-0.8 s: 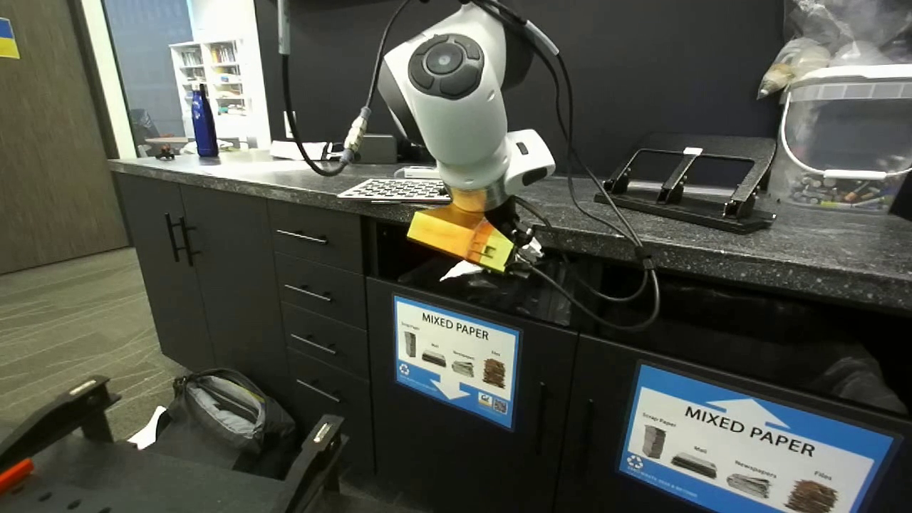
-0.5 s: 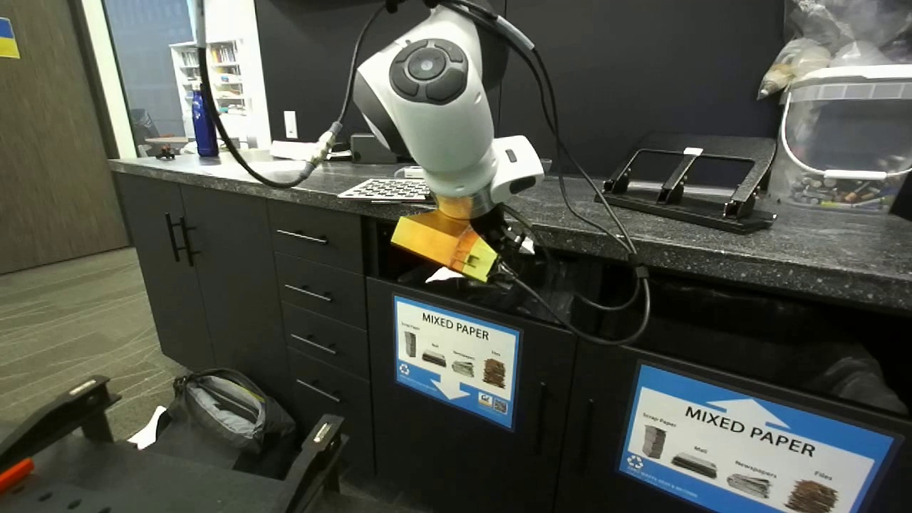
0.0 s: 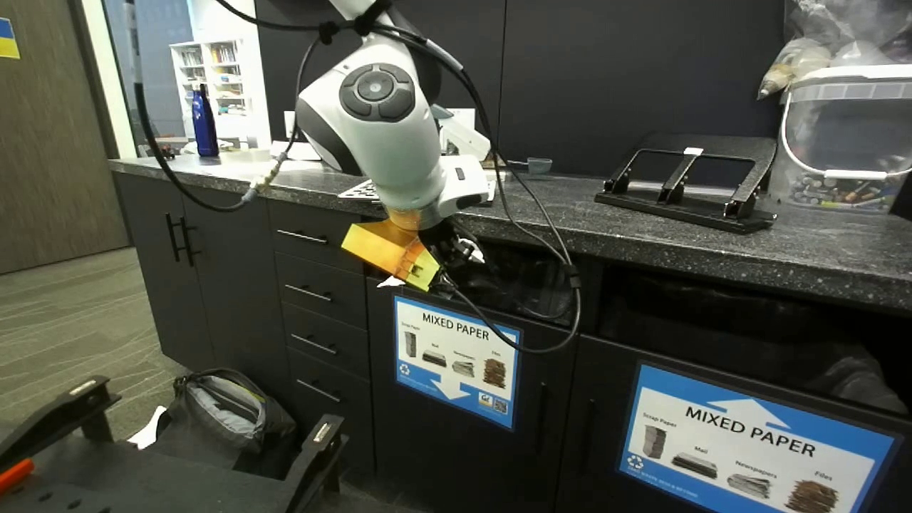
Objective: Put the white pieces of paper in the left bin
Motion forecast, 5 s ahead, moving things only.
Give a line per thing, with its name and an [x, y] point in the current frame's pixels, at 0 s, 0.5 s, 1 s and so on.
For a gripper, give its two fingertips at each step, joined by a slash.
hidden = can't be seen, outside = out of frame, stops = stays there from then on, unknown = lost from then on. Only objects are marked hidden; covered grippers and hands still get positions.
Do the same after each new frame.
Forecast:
crumpled white paper: [428, 266] [418, 254] [426, 258] [435, 263] [430, 280] [418, 290] [406, 292] [399, 281] hidden hidden hidden
gripper: [444, 265]/[441, 264] [430, 254]/[427, 252] [442, 252]/[439, 250] [446, 258]/[443, 257] [442, 277]/[439, 276] [433, 285]/[430, 284] [428, 281]/[414, 278] [433, 254]/[404, 251] [437, 245]/[407, 245] [455, 285]/[423, 283] [460, 282]/[433, 279]

